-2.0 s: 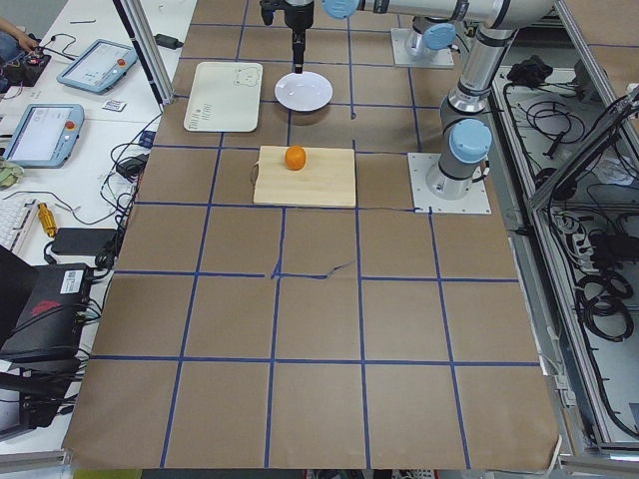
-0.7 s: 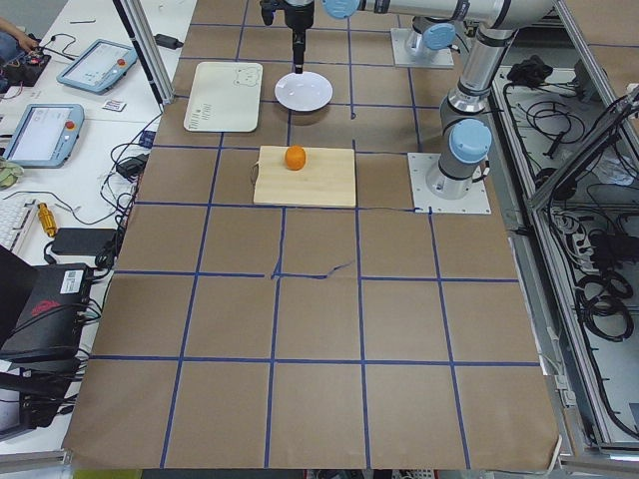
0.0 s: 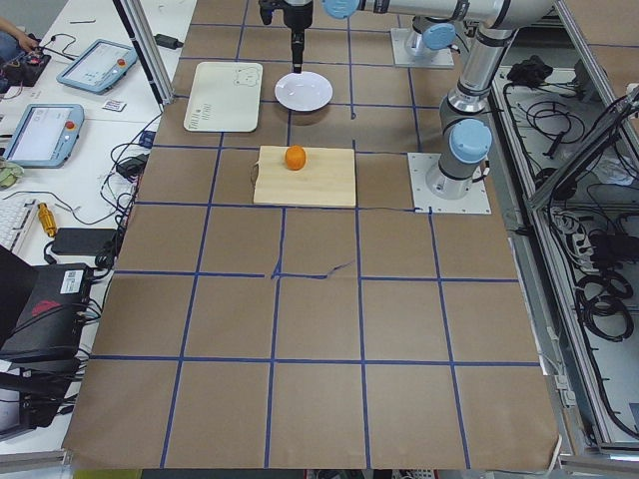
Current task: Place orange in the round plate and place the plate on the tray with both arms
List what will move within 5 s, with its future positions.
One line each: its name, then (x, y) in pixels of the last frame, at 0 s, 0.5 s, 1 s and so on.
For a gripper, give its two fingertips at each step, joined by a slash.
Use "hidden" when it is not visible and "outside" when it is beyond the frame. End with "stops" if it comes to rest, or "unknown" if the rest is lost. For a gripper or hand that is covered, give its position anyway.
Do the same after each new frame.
orange: (296, 158) (296, 158) (296, 158) (296, 158) (296, 152) (296, 127) (296, 102) (298, 87) stops
right gripper: (298, 73)/(298, 65) (290, 111)/(290, 101) (291, 158)/(291, 146) (291, 164)/(293, 151) (291, 162)/(294, 148) (292, 137)/(294, 123) (293, 112)/(294, 99) (297, 96)/(298, 83) (299, 89)/(299, 78) (290, 78)/(291, 68) (294, 74)/(295, 65)

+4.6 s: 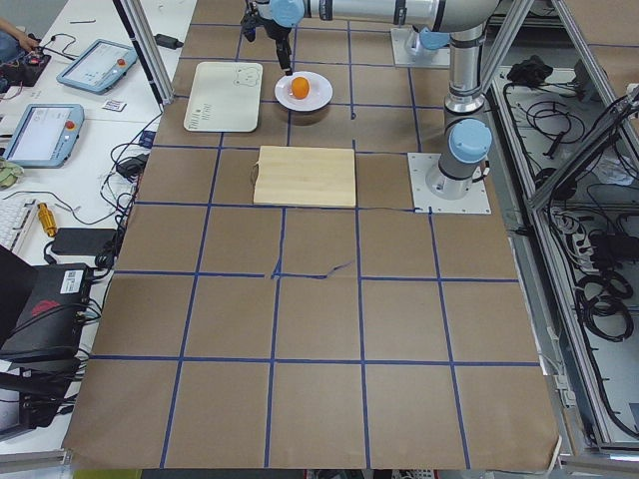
orange: (301, 88) (301, 88) (301, 88) (300, 88) (300, 89) (300, 89) (297, 91) (291, 91) (264, 80) (231, 72) (223, 80)
round white plate: (304, 91) (304, 91) (304, 91) (304, 91) (304, 91) (304, 91) (301, 92) (295, 92) (270, 81) (237, 74) (228, 81)
left gripper: outside outside outside (296, 73)/(299, 67) (298, 75)/(300, 71) (300, 77)/(302, 74) (300, 80)/(302, 78) (298, 82)/(300, 80) (273, 73)/(275, 71) (242, 67)/(244, 65) (233, 74)/(235, 72)
right gripper: (289, 75)/(290, 66) (296, 73)/(296, 65) (303, 72)/(303, 64) stops

